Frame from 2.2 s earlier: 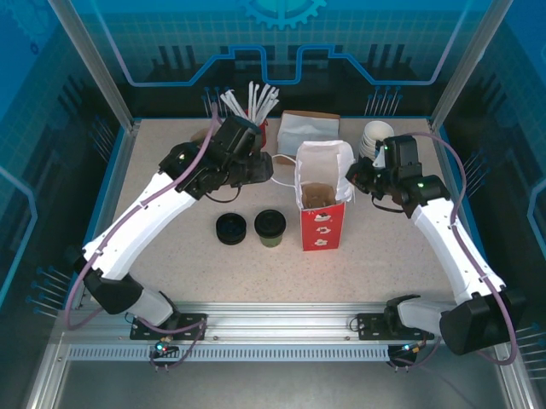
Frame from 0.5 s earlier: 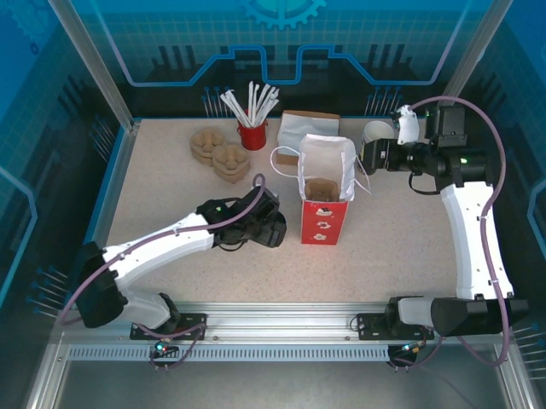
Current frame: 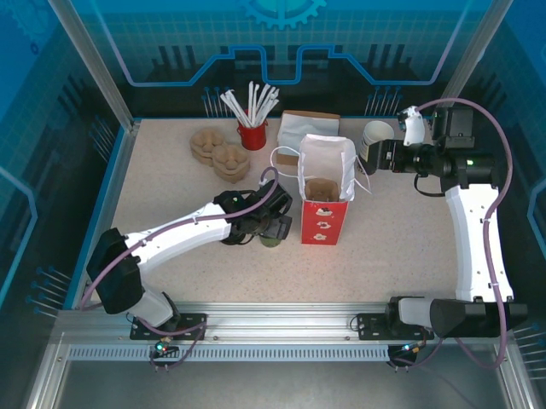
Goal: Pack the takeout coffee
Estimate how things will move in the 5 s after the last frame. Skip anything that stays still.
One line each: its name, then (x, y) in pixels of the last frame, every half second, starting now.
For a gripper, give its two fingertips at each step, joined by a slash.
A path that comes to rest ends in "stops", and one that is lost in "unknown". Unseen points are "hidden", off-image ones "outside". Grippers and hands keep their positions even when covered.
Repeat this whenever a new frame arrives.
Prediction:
green coffee cup with black lid: (270, 228) (270, 228) (270, 228) (271, 227) (272, 227) (272, 226) (269, 222) (267, 219) (265, 215) (264, 213) (263, 211)
robot's left gripper: (256, 218)/(281, 226) (255, 219)/(281, 227) (258, 219)/(281, 226) (259, 218)/(283, 226) (259, 219)/(283, 226) (260, 220)/(282, 226) (261, 219)/(281, 224) (258, 211)/(279, 216) (247, 208)/(269, 213) (245, 204)/(267, 211) (246, 202)/(267, 208)
robot's right gripper: (368, 153)/(382, 154) (368, 154)/(382, 155) (367, 153)/(381, 155) (367, 153)/(381, 155) (367, 153)/(381, 155) (366, 153)/(379, 155) (364, 153)/(377, 155) (343, 135)/(356, 133) (322, 133)/(333, 124) (322, 144)/(329, 134) (324, 142)/(325, 140)

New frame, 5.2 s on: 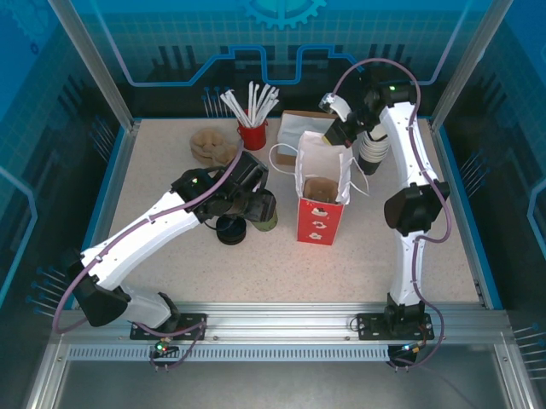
red paper bag with white handles: (322, 189) (308, 181) (292, 185) (274, 197) (260, 207) (258, 207) (257, 207) (255, 213) (253, 217) stops
green coffee cup with black lid: (263, 210) (255, 200) (254, 191) (256, 182) (258, 178) (255, 191) (256, 197) (260, 199) (264, 203) (267, 207) (267, 208)
brown pulp cup carrier: (319, 205) (308, 192) (295, 194) (279, 206) (267, 217) (264, 217) (263, 215) (259, 222) (256, 227) stops
robot's left gripper: (246, 202)/(267, 208) (237, 194)/(259, 201) (228, 184)/(251, 192) (243, 160)/(267, 169) (233, 172)/(256, 183) (227, 188)/(249, 197) (237, 191)/(258, 200) (244, 192)/(264, 201) (249, 194)/(268, 203) (251, 202)/(270, 211) (252, 200)/(271, 209)
robot's right gripper: (323, 141)/(324, 140) (317, 136)/(317, 136) (304, 140)/(305, 140) (295, 145)/(295, 145) (277, 165)/(277, 165) (272, 169)/(272, 169) (271, 167)/(271, 166) (267, 173)/(268, 173) (267, 175)/(267, 175) (271, 179)/(271, 179) (270, 179)/(271, 179)

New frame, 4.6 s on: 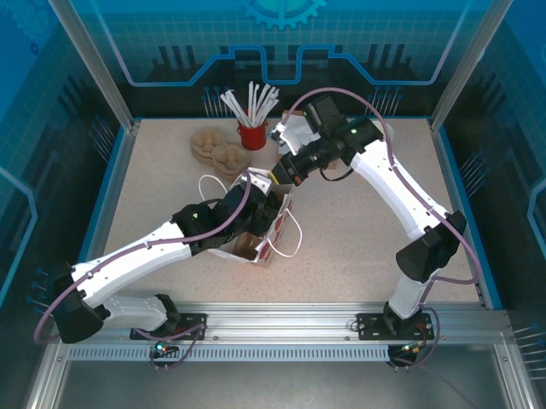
red paper bag with white handles: (253, 218) (253, 217) (254, 217) (255, 217) (253, 218) (249, 219) (249, 221) (252, 222) (257, 223) (262, 224) (265, 223)
green coffee cup with black lid: (267, 208) (267, 208) (267, 209) (267, 209) (266, 210) (265, 211) (264, 212) (265, 214) (267, 217) (269, 219) (270, 221)
brown pulp cup carrier: (257, 229) (258, 228) (258, 228) (258, 229) (257, 230) (255, 231) (254, 232) (256, 234) (259, 236) (262, 238) (265, 239)
robot's left gripper: (250, 202)/(269, 211) (252, 199)/(270, 208) (251, 199)/(270, 208) (252, 199)/(270, 208) (249, 201)/(268, 210) (248, 202)/(267, 211) (248, 203)/(267, 212) (253, 208)/(271, 217) (261, 210)/(279, 218) (264, 213)/(282, 221) (268, 212)/(285, 219)
robot's right gripper: (271, 179)/(271, 179) (270, 179)/(271, 179) (271, 180)/(272, 179) (273, 179)/(273, 178) (271, 180)/(271, 179) (269, 181)/(269, 180) (268, 181)/(268, 180) (272, 187)/(272, 186) (281, 183)/(281, 183) (282, 184)/(284, 181) (283, 180)/(287, 175)

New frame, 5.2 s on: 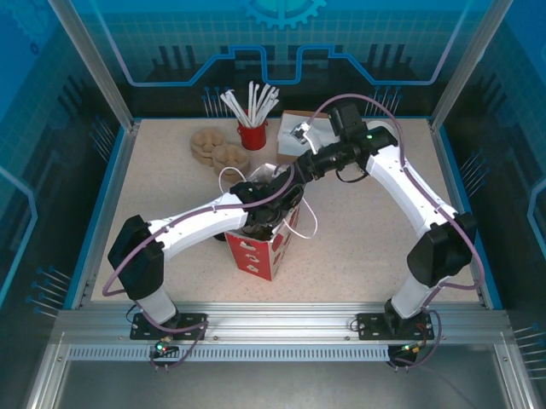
green coffee cup with black lid: (270, 222) (270, 222) (270, 222) (270, 222) (270, 222) (270, 222) (271, 220) (273, 216) (278, 208) stops
robot's left gripper: (267, 211)/(285, 218) (269, 211)/(286, 217) (270, 211)/(287, 218) (270, 212)/(287, 218) (270, 212)/(287, 218) (271, 211)/(288, 218) (267, 210)/(289, 218) (263, 208)/(286, 216) (266, 200)/(291, 207) stops
robot's right gripper: (284, 177)/(290, 171) (304, 158)/(315, 154) (315, 180)/(328, 182) (311, 191)/(324, 199) (307, 195)/(319, 203) (306, 195)/(320, 204) (306, 192)/(320, 202) (302, 189)/(316, 199) (296, 189)/(311, 199) (296, 186)/(310, 196) (298, 187)/(307, 192)

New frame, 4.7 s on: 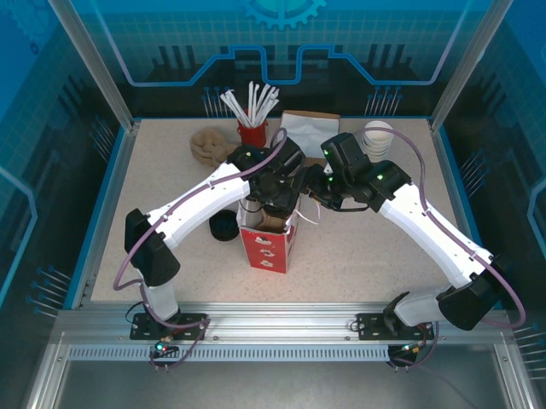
red paper bag with white handles: (271, 216) (271, 216) (271, 217) (270, 218) (266, 218) (265, 218) (265, 219) (264, 221) (256, 221) (258, 222) (260, 222)
green coffee cup with black lid: (277, 205) (277, 205) (277, 206) (276, 204) (271, 200) (270, 199) (271, 201) (270, 209) (265, 213) (267, 215) (269, 217)
brown pulp cup carrier: (272, 233) (272, 233) (272, 233) (270, 233) (268, 231) (268, 231) (268, 232) (265, 236) (258, 234) (259, 237) (260, 239)
robot's left gripper: (264, 197)/(288, 203) (263, 198)/(287, 204) (263, 199)/(287, 205) (262, 197)/(286, 203) (255, 194)/(280, 200) (255, 193)/(280, 199) (255, 193)/(280, 199) (257, 205)/(281, 214) (253, 206)/(276, 217) (253, 209)/(277, 219) (256, 214)/(279, 223)
robot's right gripper: (296, 186)/(310, 195) (301, 189)/(304, 191) (304, 189)/(313, 193) (297, 147)/(309, 147) (287, 159)/(296, 155) (285, 163)/(293, 158) (284, 167)/(285, 166) (283, 172)/(284, 172) (284, 175)/(284, 174) (285, 177)/(286, 177) (281, 178)/(281, 177)

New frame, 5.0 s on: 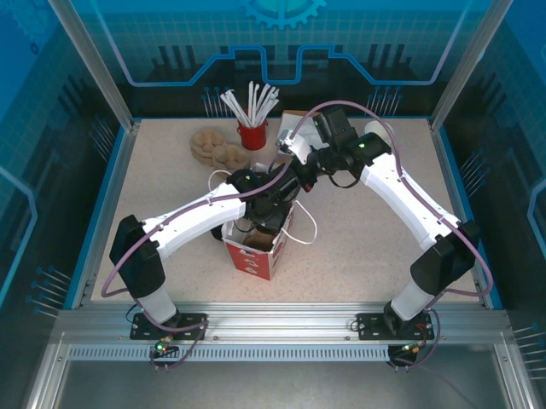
red paper bag with white handles: (260, 222) (264, 222) (265, 221) (264, 216) (267, 212) (269, 210) (268, 215) (268, 220) (267, 221) (267, 221) (273, 216)
green coffee cup with black lid: (269, 217) (272, 219) (273, 219) (271, 211) (272, 206) (272, 206) (273, 211) (275, 216) (275, 216) (275, 215) (274, 211)
brown pulp cup carrier: (260, 239) (265, 240) (265, 239) (264, 232) (265, 226) (265, 224) (266, 231) (268, 236) (268, 236) (269, 235) (270, 230)
robot's left gripper: (256, 214)/(278, 223) (260, 214)/(283, 222) (258, 213)/(285, 222) (253, 208)/(284, 219) (254, 209)/(285, 218) (261, 213)/(290, 219) (261, 214)/(290, 221) (265, 205)/(294, 211) (267, 168)/(297, 171) (210, 136)/(241, 128) (203, 146)/(233, 136)
robot's right gripper: (281, 178)/(281, 177) (282, 175)/(283, 175) (282, 174)/(283, 173) (282, 171)/(282, 171) (280, 168)/(280, 167) (279, 166)/(279, 166) (280, 167)/(280, 167) (286, 174)/(287, 173) (285, 173)/(286, 172) (283, 173)/(283, 173) (284, 168)/(284, 168)

